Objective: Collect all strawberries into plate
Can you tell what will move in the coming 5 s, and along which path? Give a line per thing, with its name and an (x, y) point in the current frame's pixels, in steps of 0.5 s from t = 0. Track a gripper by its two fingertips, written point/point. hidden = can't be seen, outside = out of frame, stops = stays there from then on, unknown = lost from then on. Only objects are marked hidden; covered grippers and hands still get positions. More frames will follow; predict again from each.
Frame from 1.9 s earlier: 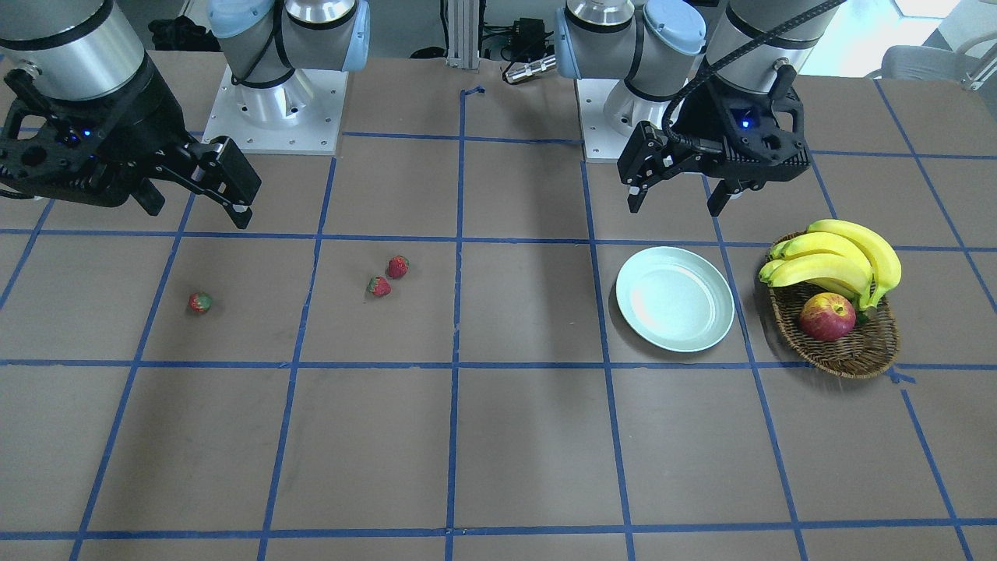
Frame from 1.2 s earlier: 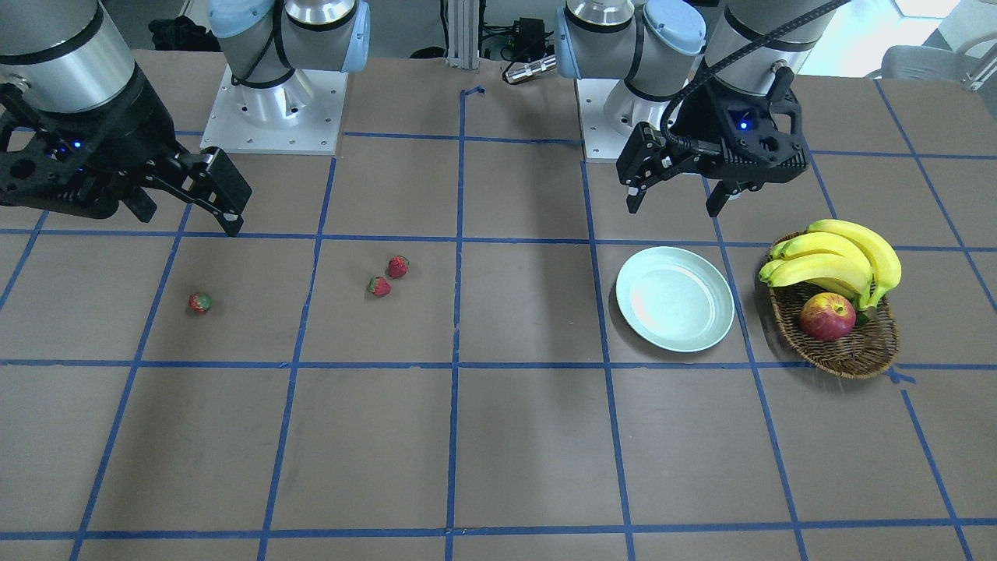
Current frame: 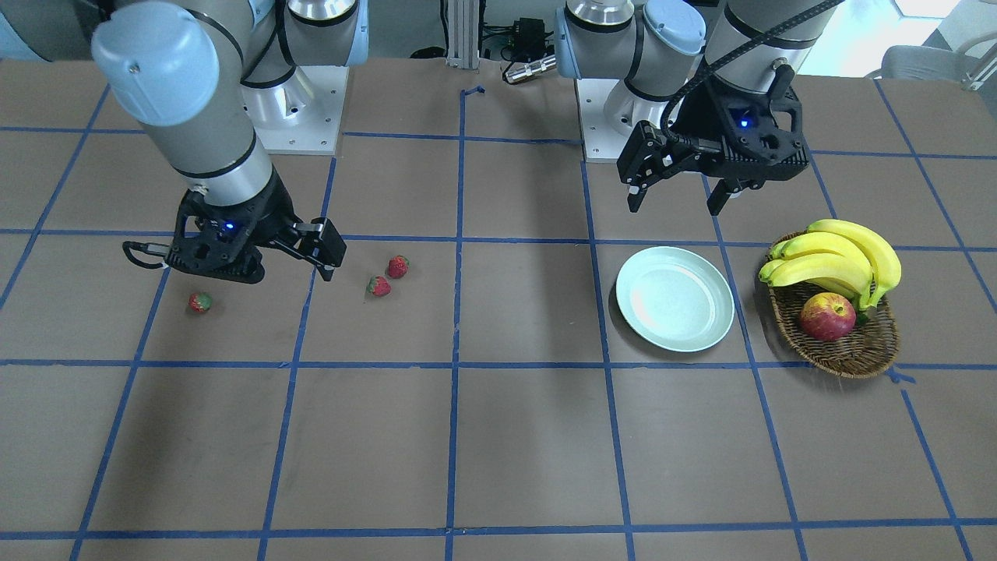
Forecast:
robot's right gripper: (327, 272)/(260, 262) (375, 288)/(319, 280) (390, 299)/(339, 292) (395, 298)/(345, 291) (396, 288)/(353, 281) (394, 290)/(363, 285) (390, 294)/(369, 291) (416, 306)/(394, 304) (492, 315)/(471, 311) (535, 322)/(514, 317) (539, 317)/(520, 312)

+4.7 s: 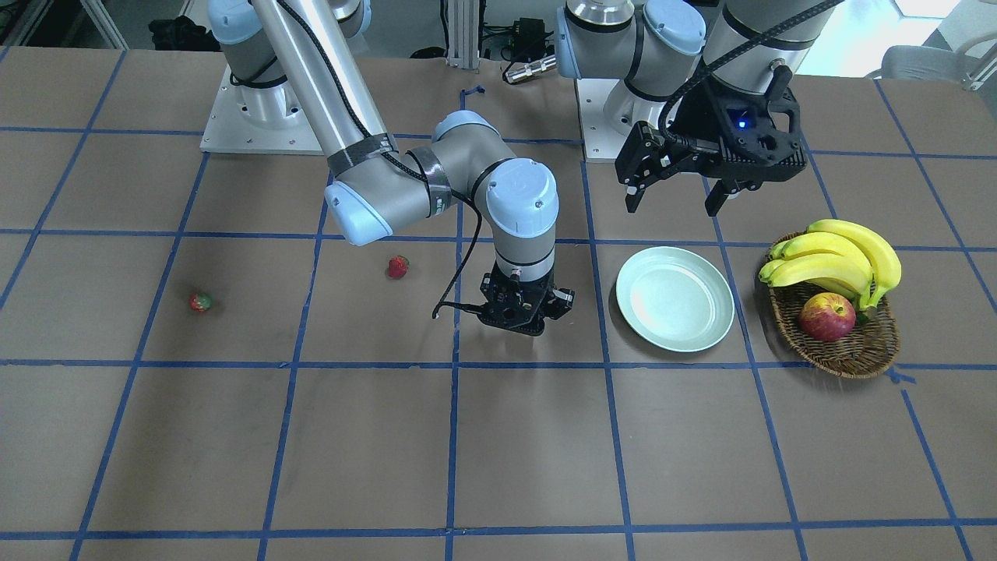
robot's right gripper: (538, 321)/(518, 316) (539, 315)/(519, 311) (539, 313)/(519, 309) (546, 306)/(509, 298) (475, 279)/(418, 267) (402, 284)/(351, 270) (412, 282)/(364, 271) (426, 273)/(381, 263) (417, 273)/(392, 267) (416, 275)/(399, 271) (482, 277)/(462, 277)

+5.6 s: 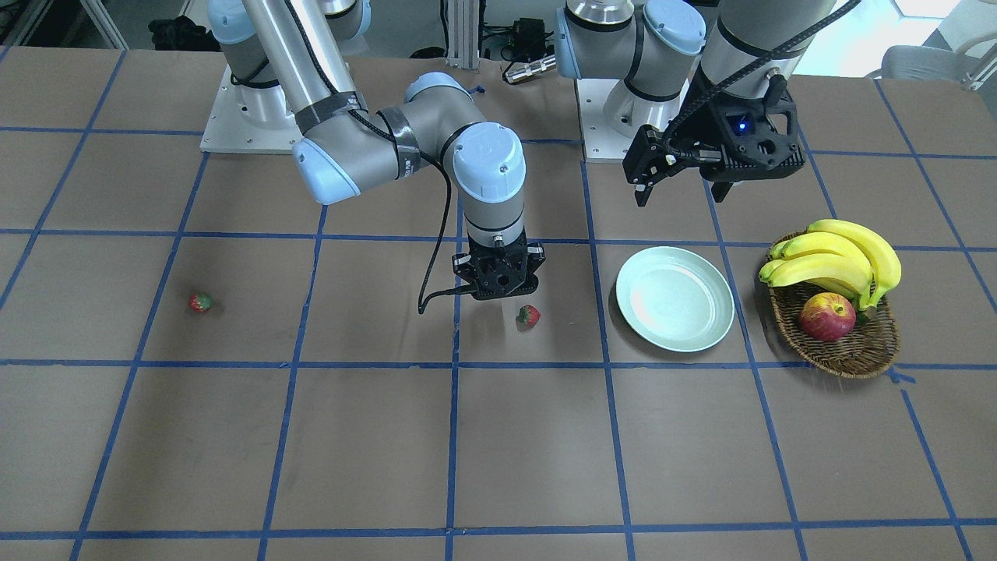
red strawberry: (199, 302) (199, 302) (199, 302) hidden hidden hidden (201, 304) (208, 312) (215, 320) (275, 323) (395, 321)
robot's right gripper: (511, 284)/(492, 286) (515, 288)/(486, 293) (484, 298)/(428, 303) (337, 331)/(275, 329) (212, 330)/(149, 325) (214, 305)/(162, 296) (227, 297)/(179, 291) (221, 302)/(181, 298) (211, 310)/(190, 308) (292, 332)/(269, 331) (452, 334)/(429, 334)

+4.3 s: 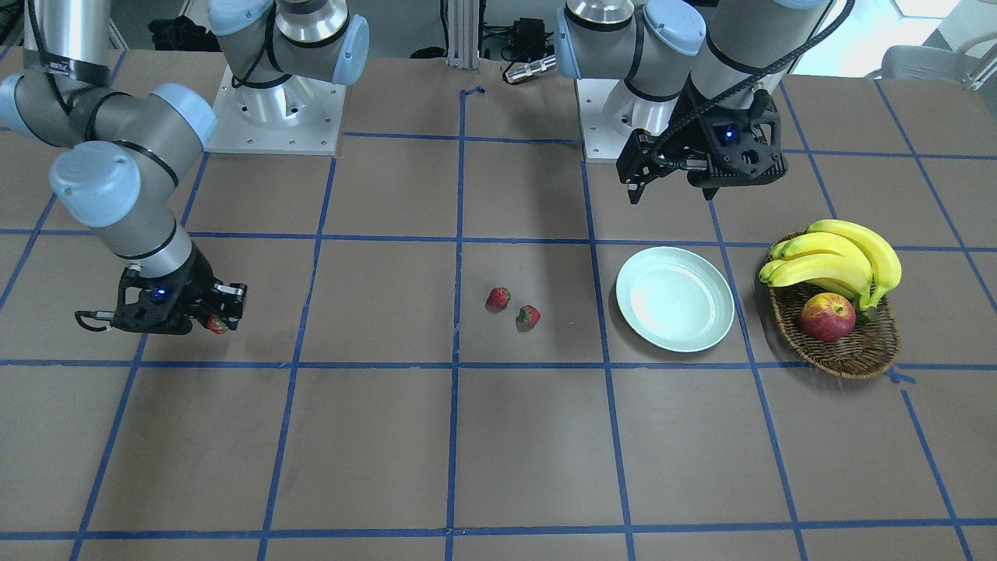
red strawberry: (218, 324) (338, 322) (459, 320) (522, 312) (535, 297) (540, 288) stops
robot's left gripper: (702, 195)/(635, 199) (703, 195)/(635, 199) (706, 195)/(638, 200) (706, 195)/(639, 200) (706, 195)/(639, 200) (706, 195)/(639, 200) (707, 196)/(640, 201) (712, 213)/(646, 219) (680, 237)/(619, 241) (629, 257)/(572, 256) (596, 266)/(543, 261)
robot's right gripper: (233, 324)/(211, 323) (380, 334)/(357, 333) (498, 327)/(476, 327) (548, 308)/(527, 306) (554, 297)/(533, 294) (562, 290)/(519, 284) (490, 272)/(429, 267) (323, 260)/(248, 260) (242, 182)/(157, 187) (201, 198)/(113, 202) (195, 193)/(106, 195)

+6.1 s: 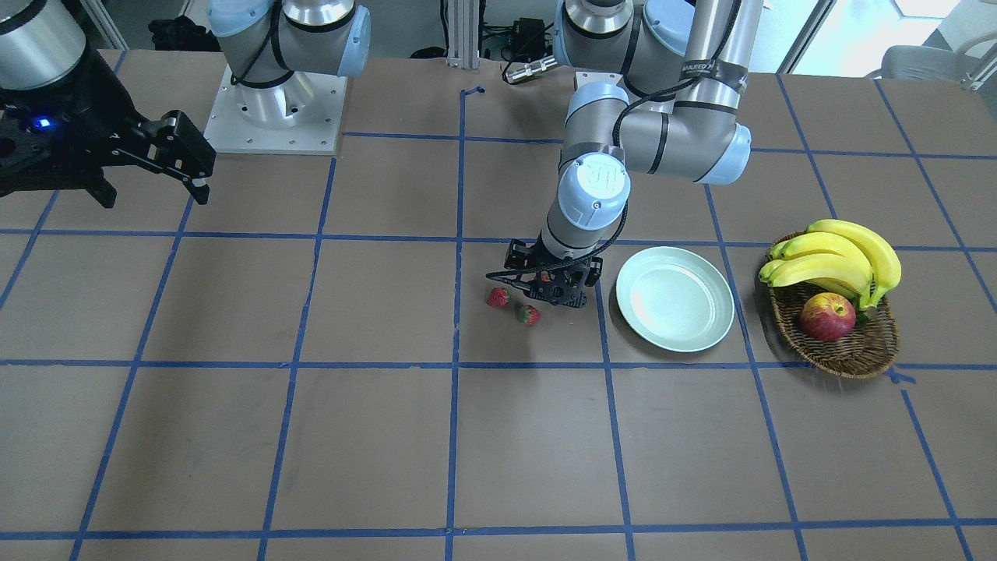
red strawberry: (539, 285) hidden hidden hidden hidden hidden (689, 284) hidden hidden hidden (634, 305)
robot's left gripper: (568, 284)/(521, 274) (557, 285)/(529, 277) (552, 286)/(535, 281) (585, 276)/(566, 272) (668, 277)/(648, 276) (698, 278)/(680, 280) (707, 283)/(689, 285) (737, 296)/(688, 304) (726, 309)/(667, 313) (657, 303)/(600, 314) (585, 302)/(534, 317)

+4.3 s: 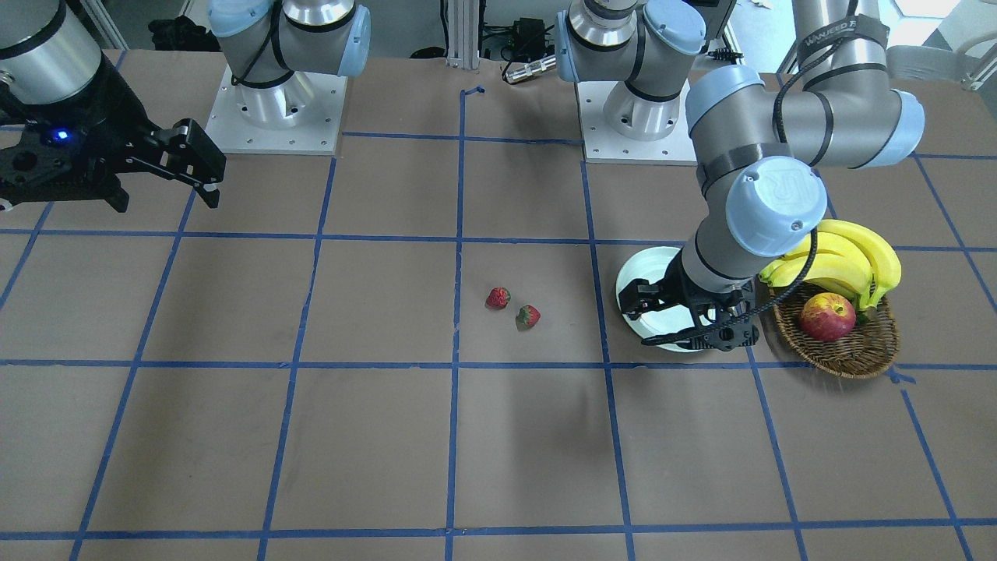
red strawberry: (528, 316) (528, 316) hidden hidden hidden hidden hidden hidden (701, 312) stops
robot's left gripper: (695, 308)/(636, 313) (617, 297)/(563, 313) (568, 309)/(520, 323) (551, 311)/(511, 325) (538, 316)/(521, 322) (568, 325)/(550, 331) (673, 320)/(653, 324) (709, 304)/(688, 307) (720, 300)/(672, 307) (683, 311)/(627, 318) (590, 295)/(534, 299)

